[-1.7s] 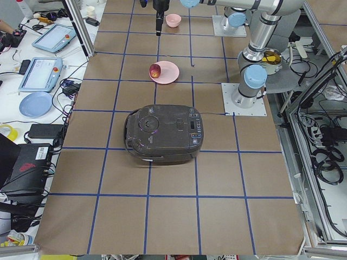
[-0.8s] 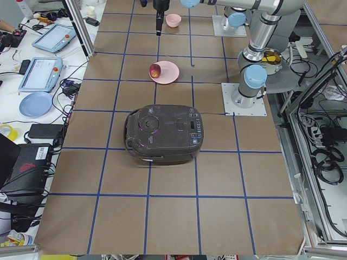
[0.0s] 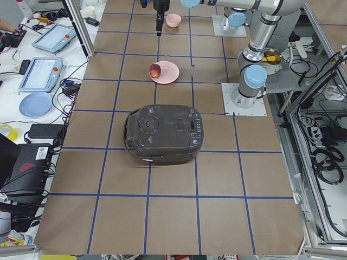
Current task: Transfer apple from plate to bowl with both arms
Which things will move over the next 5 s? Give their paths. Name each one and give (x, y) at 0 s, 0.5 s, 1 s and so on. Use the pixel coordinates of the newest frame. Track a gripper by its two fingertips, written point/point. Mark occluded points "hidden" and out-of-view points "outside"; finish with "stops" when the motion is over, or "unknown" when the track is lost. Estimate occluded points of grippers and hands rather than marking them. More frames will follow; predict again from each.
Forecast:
left gripper: (159, 36)/(159, 32) (159, 37)/(159, 32) (159, 38)/(159, 33) (158, 40)/(158, 36) (157, 43)/(157, 38) (155, 51)/(155, 46) (154, 64)/(154, 59) (155, 70)/(155, 64) (155, 73)/(155, 67) (155, 76)/(155, 70) (155, 76)/(155, 70)
right gripper: outside outside outside outside outside outside outside (169, 11)/(169, 8) (170, 14)/(169, 12) (171, 17)/(170, 15) (166, 19)/(166, 18)

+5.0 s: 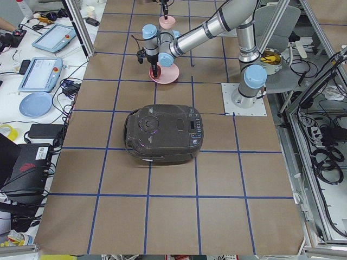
red apple: (155, 71) (155, 68) (154, 66) (154, 64) (158, 51) (162, 37) (165, 29) (168, 31) (169, 33) (170, 34) (173, 34)
small pink bowl: (167, 22) hidden hidden hidden hidden hidden (169, 39) (169, 39) (169, 39) (170, 38) (172, 36)
left gripper: (155, 76)/(155, 70) (155, 74)/(155, 68) (154, 71)/(154, 65) (154, 68)/(154, 63) (158, 56)/(158, 50) (163, 42)/(163, 37) (167, 35)/(167, 30) stops
right gripper: (166, 19)/(166, 18) (166, 23)/(166, 21) (166, 26)/(166, 24) (165, 29)/(165, 27) (167, 31)/(167, 30) (168, 33)/(168, 32) (169, 35)/(169, 33) (169, 35)/(169, 34) (169, 35)/(169, 34) (170, 34)/(170, 32) (171, 33)/(171, 30)

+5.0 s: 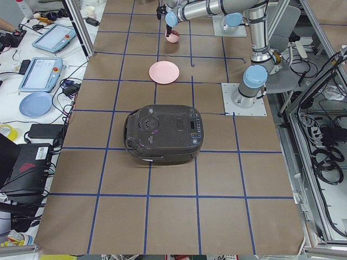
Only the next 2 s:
left gripper: (168, 37)/(168, 31) (163, 35)/(163, 31) (161, 38)/(161, 33) (159, 41)/(159, 36) (158, 43)/(158, 38)
right gripper: (171, 32)/(171, 30) (171, 24)/(171, 21) outside outside outside

